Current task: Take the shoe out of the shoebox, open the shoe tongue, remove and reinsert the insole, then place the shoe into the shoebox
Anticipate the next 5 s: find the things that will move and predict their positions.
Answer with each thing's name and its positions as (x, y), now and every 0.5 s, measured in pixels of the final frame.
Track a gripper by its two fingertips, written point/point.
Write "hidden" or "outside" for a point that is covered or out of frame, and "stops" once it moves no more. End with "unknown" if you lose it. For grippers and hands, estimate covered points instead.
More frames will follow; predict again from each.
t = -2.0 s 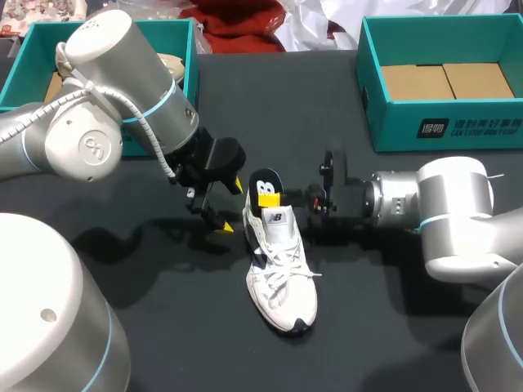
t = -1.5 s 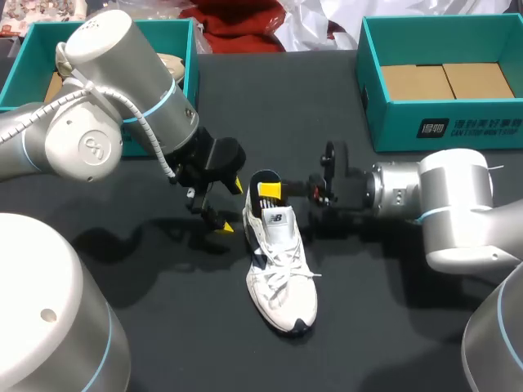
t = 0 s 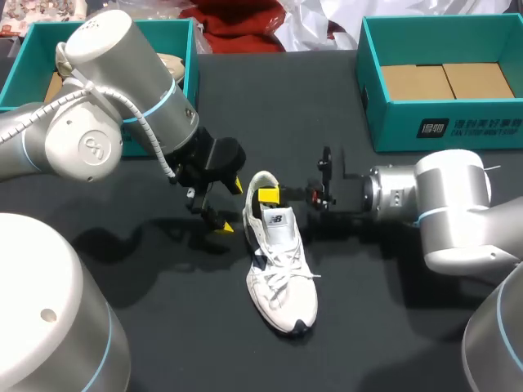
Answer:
robot's left gripper: (237, 196)/(229, 231) (237, 196)/(229, 231) (236, 194)/(228, 229) (220, 183)/(212, 218) (187, 170)/(174, 206) (161, 160)/(145, 196) (137, 146)/(113, 182) (113, 124)/(80, 157) stops
robot's right gripper: (258, 196)/(258, 195) (260, 205)/(260, 204) (260, 196)/(260, 189) (265, 189)/(266, 182) (276, 168)/(279, 164) (284, 150)/(291, 152) (270, 149)/(286, 154) (275, 151)/(276, 151) (266, 168)/(266, 168) (259, 167)/(260, 167) (256, 185)/(257, 185)

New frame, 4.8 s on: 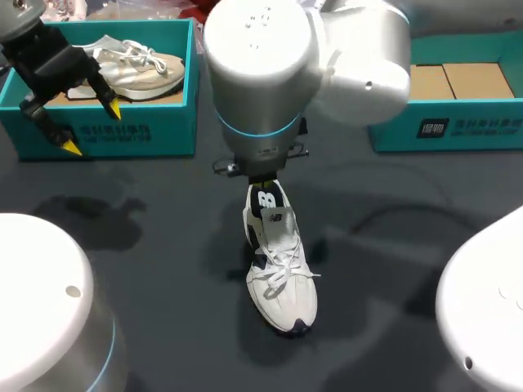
robot's right gripper: (259, 184)/(260, 184) (255, 188)/(256, 188) (263, 198)/(263, 198) (261, 210)/(261, 210) (268, 201)/(268, 201) (278, 211)/(278, 211) (278, 206)/(278, 206) (289, 214)/(289, 214) (281, 213)/(281, 212) (273, 208)/(273, 208) (274, 221)/(274, 221)

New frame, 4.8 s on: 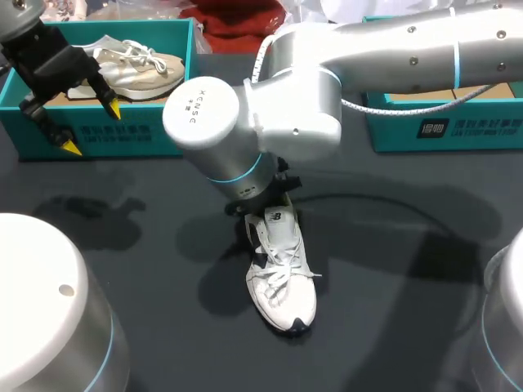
robot's right gripper: (277, 217)/(277, 217) (281, 213)/(281, 213) (280, 220)/(280, 220) (273, 207)/(273, 207) (276, 209)/(276, 209) (268, 223)/(277, 220) (252, 228)/(287, 218) (249, 235)/(294, 225) (254, 241)/(299, 232) (270, 247)/(302, 242) (270, 234)/(284, 231)

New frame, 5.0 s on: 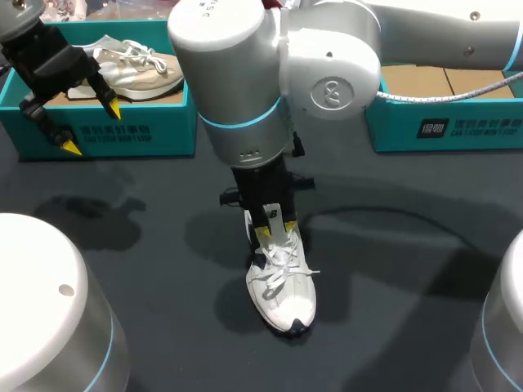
robot's right gripper: (270, 234)/(284, 231) (269, 230)/(279, 228) (269, 222)/(277, 220) (266, 220)/(274, 218) (267, 213)/(276, 209) (258, 194)/(273, 177) (275, 204)/(284, 161) (281, 195)/(273, 153) (274, 192)/(264, 154) (269, 200)/(260, 165) (270, 209)/(262, 175)

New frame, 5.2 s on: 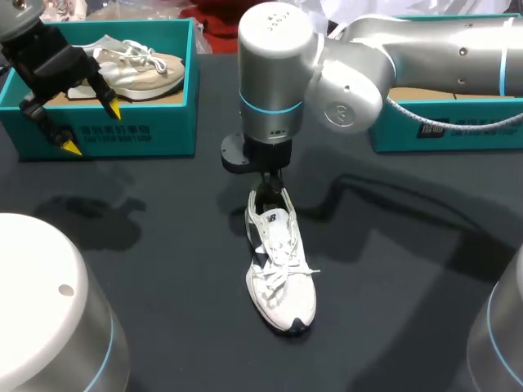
white sneaker: (279, 255) (295, 252) (307, 239) (341, 189) (382, 130) (403, 100) (421, 78) (449, 53) (476, 27) (488, 27) (500, 27)
black insole with white logo: (280, 261) (294, 258) (305, 245) (339, 195) (379, 136) (400, 107) (413, 90) hidden hidden hidden hidden
robot's right gripper: (270, 207)/(264, 181) (267, 196)/(265, 191) (272, 180)/(271, 174) (310, 132)/(308, 125) (344, 69)/(342, 62) (351, 68)/(349, 62) (385, 23)/(382, 17) outside outside outside outside

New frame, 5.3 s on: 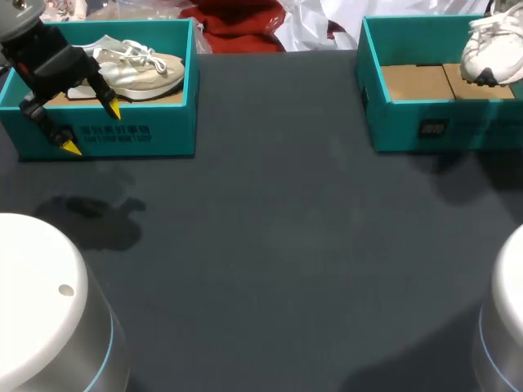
white sneaker: (507, 27) (488, 11) (469, 7) (469, 17) (469, 27) (469, 37) (463, 53) (458, 66) (457, 69) (456, 81) (454, 94)

